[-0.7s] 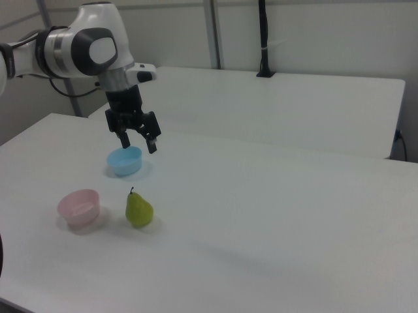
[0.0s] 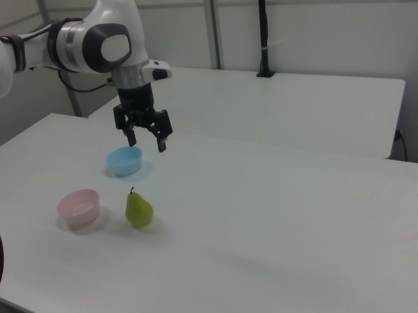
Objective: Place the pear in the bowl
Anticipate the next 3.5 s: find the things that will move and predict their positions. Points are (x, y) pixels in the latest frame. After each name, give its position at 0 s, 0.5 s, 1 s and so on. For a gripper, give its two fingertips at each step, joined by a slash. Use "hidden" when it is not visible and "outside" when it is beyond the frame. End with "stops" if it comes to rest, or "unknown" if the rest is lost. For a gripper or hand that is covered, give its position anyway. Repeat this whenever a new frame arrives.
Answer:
green pear: (139, 210) (139, 210) (139, 210) (139, 207) (132, 202) (113, 200) (94, 197) (82, 196)
gripper: (163, 151)/(136, 146) (144, 177)/(116, 175) (151, 203)/(122, 203) (153, 212)/(128, 213) (150, 195)/(126, 196) (104, 182)/(80, 182) (94, 195)/(72, 196) (99, 186)/(73, 187)

